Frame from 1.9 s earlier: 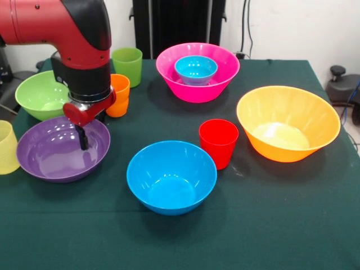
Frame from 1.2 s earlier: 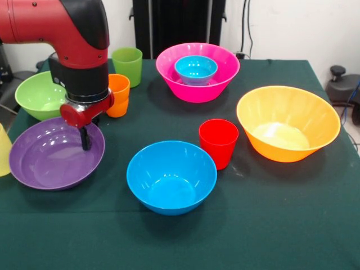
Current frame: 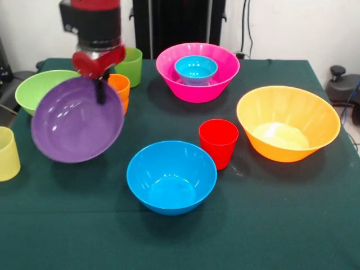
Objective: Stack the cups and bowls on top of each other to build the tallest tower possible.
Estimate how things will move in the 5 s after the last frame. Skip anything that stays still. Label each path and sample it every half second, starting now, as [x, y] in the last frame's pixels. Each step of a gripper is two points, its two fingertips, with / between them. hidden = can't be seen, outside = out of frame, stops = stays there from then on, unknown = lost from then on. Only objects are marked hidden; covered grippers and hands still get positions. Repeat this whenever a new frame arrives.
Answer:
purple bowl: [78, 120] [116, 89] [134, 62] [141, 47] [166, 38] [167, 26] [174, 21] [173, 26] [169, 33] [167, 37] [166, 38]
robot gripper: [101, 103]/[105, 100] [136, 75]/[140, 71] [155, 53]/[159, 50] [165, 40]/[169, 37] [190, 32]/[193, 30] [192, 21]/[196, 20] [197, 17]/[201, 17] [196, 22]/[201, 21] [192, 29]/[197, 29] [189, 35]/[194, 35] [188, 37]/[193, 38]

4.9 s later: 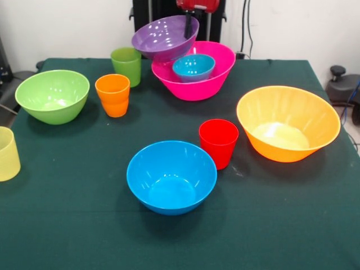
purple bowl: [165, 39] [170, 37] [175, 28] [175, 27] [174, 30] [173, 33] [175, 35] [178, 36] [182, 37] [187, 40] [194, 53]
robot gripper: [187, 38]/[192, 38] [192, 34]/[197, 35] [199, 24]/[204, 25] [200, 22]/[205, 24] [199, 25]/[204, 28] [199, 29]/[205, 33] [200, 31]/[206, 36] [202, 33]/[208, 37] [205, 37]/[210, 39] [210, 39]/[217, 43] [208, 41]/[229, 44]

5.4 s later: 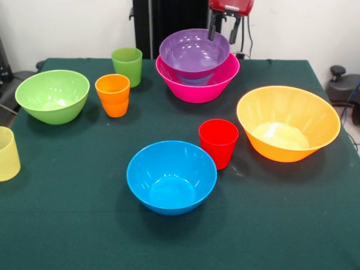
purple bowl: [195, 53] [199, 54] [199, 54] [200, 54] [200, 54] [198, 54] [198, 57] [201, 62] stops
small blue bowl: [195, 73] [195, 72] [195, 72] [195, 72] [195, 72] [195, 71] [198, 72] [200, 78] stops
robot gripper: [210, 40]/[232, 43] [211, 35]/[233, 39] [218, 24]/[241, 26] [227, 14]/[251, 14] [239, 16]/[259, 13] [225, 38]/[242, 35] [213, 45]/[226, 42] [211, 44]/[223, 42] [212, 43]/[223, 41] [215, 44]/[227, 42] [225, 47]/[234, 46]

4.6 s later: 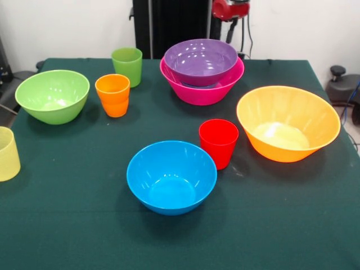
purple bowl: [201, 62] [201, 62] [197, 63] [193, 64] [192, 65] [190, 65] [182, 67] stops
large pink bowl: [202, 75] [202, 76] [202, 76] [200, 77] [199, 77] [197, 78] [191, 80] stops
small blue bowl: [200, 78] [200, 79] [199, 78] [197, 79] [196, 79] [194, 81] [191, 84] [191, 84] stops
robot gripper: [216, 44]/[228, 43] [227, 48]/[235, 47] [228, 52]/[235, 52] [226, 53]/[233, 54] [225, 54]/[232, 54] [222, 56]/[230, 56] [217, 61]/[225, 59] [214, 66]/[223, 62] stops

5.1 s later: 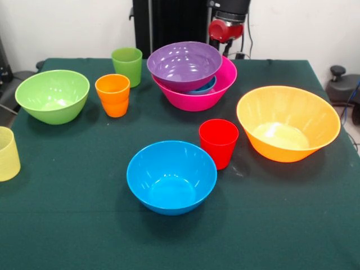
purple bowl: [184, 66] [184, 66] [184, 66] [188, 64] [196, 69] [197, 70] [193, 68] [184, 64] [178, 59] [175, 56] [178, 52]
large pink bowl: [194, 79] [194, 79] [194, 79] [197, 79] [199, 81] [199, 81] [200, 79] [198, 76] [194, 72] [191, 70] [194, 67]
small blue bowl: [194, 83] [194, 83] [194, 83] [197, 81] [198, 83] [199, 83] [200, 81] [202, 76] [200, 72] [197, 69] [199, 66]
robot gripper: [213, 66]/[223, 63] [213, 67]/[222, 64] [212, 69]/[221, 65] [211, 69]/[219, 66] [209, 69]/[216, 66] [210, 69]/[215, 66] [216, 67]/[219, 65] [224, 63]/[227, 61] [223, 60]/[226, 58] [220, 58]/[223, 56] [218, 52]/[222, 51]

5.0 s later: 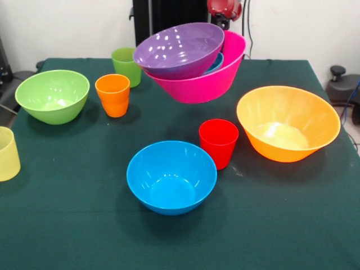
purple bowl: [179, 52] [173, 48] [182, 55] [180, 67] [160, 76] [144, 85] [145, 102] [155, 120] [154, 127] stops
large pink bowl: [195, 67] [188, 67] [191, 76] [189, 87] [176, 98] [162, 109] [166, 126] [175, 142] [175, 150] stops
small blue bowl: [200, 66] [189, 65] [190, 74] [188, 86] [178, 96] [167, 105] [169, 121] [175, 137] [174, 145] stops
robot gripper: [219, 53]/[223, 51] [207, 46]/[210, 45] [204, 53]/[207, 51] [203, 66]/[206, 64] [199, 77]/[202, 74] [194, 88]/[198, 85] [204, 107]/[207, 104] [212, 122]/[215, 119] [209, 129]/[213, 126] stops

